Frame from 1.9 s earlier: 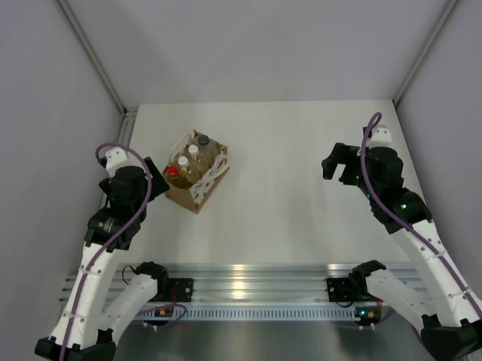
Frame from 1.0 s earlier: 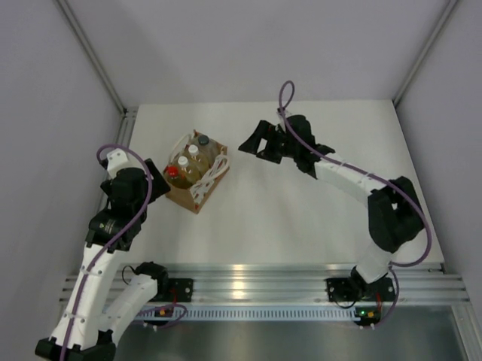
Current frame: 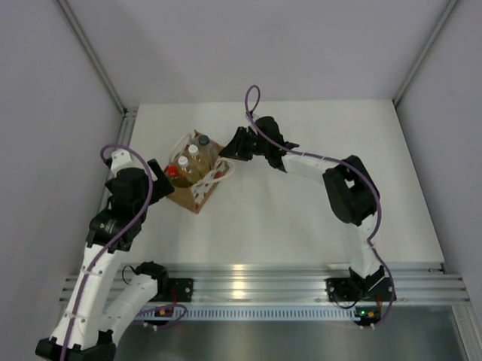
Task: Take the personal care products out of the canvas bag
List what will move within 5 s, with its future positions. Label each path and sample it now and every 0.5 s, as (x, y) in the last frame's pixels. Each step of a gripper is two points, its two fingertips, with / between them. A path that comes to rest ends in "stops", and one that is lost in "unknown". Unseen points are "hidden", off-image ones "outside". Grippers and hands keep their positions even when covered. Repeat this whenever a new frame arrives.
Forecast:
robot's left gripper: (140, 191)/(166, 178) (157, 160)/(184, 152) (196, 138)/(223, 131) (205, 139)/(224, 129) (200, 140)/(215, 130) (196, 147)/(208, 138) (197, 149)/(209, 139) (197, 149)/(208, 140) (197, 149)/(207, 140) (198, 153)/(208, 145) (198, 153)/(209, 145)

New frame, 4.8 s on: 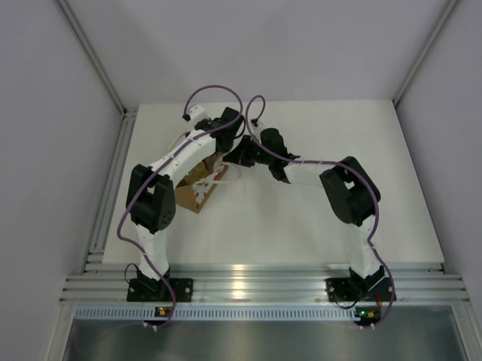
clear bottle with dark cap: (210, 152) (211, 151) (212, 150) (213, 143) (213, 138) (217, 168) (231, 214) hidden hidden (277, 223) (277, 223)
robot's left gripper: (198, 153)/(208, 145) (200, 152)/(211, 146) (201, 148)/(214, 144) (202, 133)/(216, 130) (204, 116)/(220, 115) (200, 156)/(215, 158) (238, 209)/(251, 218) (264, 213)/(278, 220) (267, 212)/(290, 223) (231, 167)/(263, 168) (191, 139)/(212, 128)

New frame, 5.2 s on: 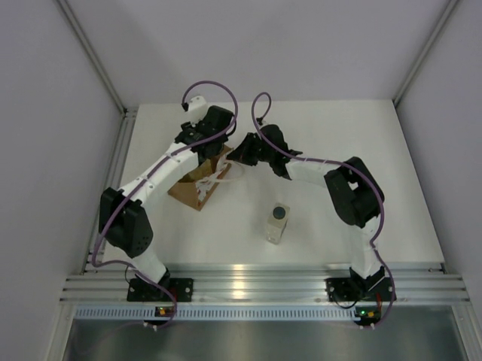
amber bottle with white cap: (201, 158) (201, 158) (201, 158) (201, 158) (202, 159) (203, 159) (209, 158) (220, 146) (227, 156) (234, 202) (252, 220)
robot's left gripper: (198, 143)/(214, 135) (197, 144)/(212, 137) (195, 142)/(211, 136) (189, 143)/(203, 137) (191, 151)/(203, 146) (191, 150)/(199, 146) (203, 146)/(212, 145) (209, 125)/(219, 125) (215, 124)/(227, 126) (228, 184)/(238, 187) (244, 205)/(253, 207)

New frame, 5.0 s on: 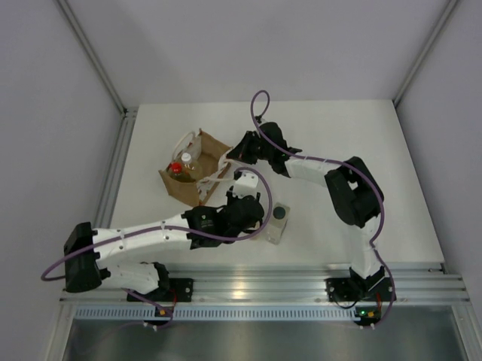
amber bottle with white cap: (254, 221) (264, 217) stops
amber bottle with white cap: (192, 168) (192, 168) (192, 168) hidden (192, 168) (192, 168) (192, 168) (193, 168) (197, 168) (202, 161) (207, 152)
robot's left gripper: (245, 205)/(254, 207) (258, 203)/(267, 205) (242, 189)/(269, 194) (185, 151)/(212, 144) (183, 152)/(204, 145) (179, 158)/(196, 152) (178, 158)/(192, 153) (181, 159)/(191, 155) (185, 157)/(193, 154) (192, 148)/(201, 147) (197, 128)/(207, 128)

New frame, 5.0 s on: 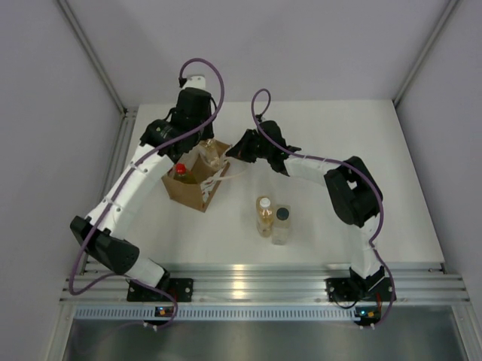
amber bottle with white cap: (208, 151) (208, 157) (213, 211) (224, 228) (240, 225) stops
robot's left gripper: (197, 127)/(207, 127) (194, 130)/(205, 131) (206, 180)/(215, 183) (221, 207)/(230, 210) (238, 206)/(247, 209) (222, 187)/(252, 192) (159, 164)/(185, 150) (164, 170)/(186, 158) (175, 174)/(186, 168) (175, 172)/(184, 169) (176, 162)/(186, 160)

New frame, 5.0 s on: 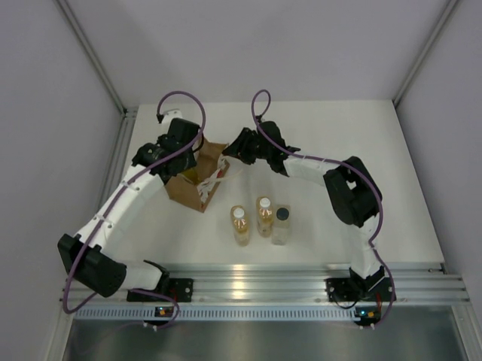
yellow bottle with red cap: (188, 174) (189, 162) (195, 154) (199, 153) (199, 177) (208, 209) (206, 223) (211, 232) (218, 227) stops
robot's left gripper: (176, 162)/(186, 159) (172, 143)/(182, 141) (175, 136)/(186, 135) (175, 131)/(186, 131) (175, 155)/(185, 156) (190, 185)/(199, 188) (192, 203)/(202, 205) (199, 215)/(208, 218) (209, 210)/(218, 214) (192, 191)/(221, 198) (131, 168)/(160, 156)
robot's right gripper: (223, 153)/(229, 156) (217, 149)/(233, 158) (217, 142)/(233, 152) (226, 132)/(242, 141) (248, 128)/(265, 137) (272, 131)/(289, 139) (285, 137)/(304, 139) (299, 148)/(320, 145) (311, 155)/(336, 152) (325, 155)/(354, 156) (345, 159)/(378, 163)

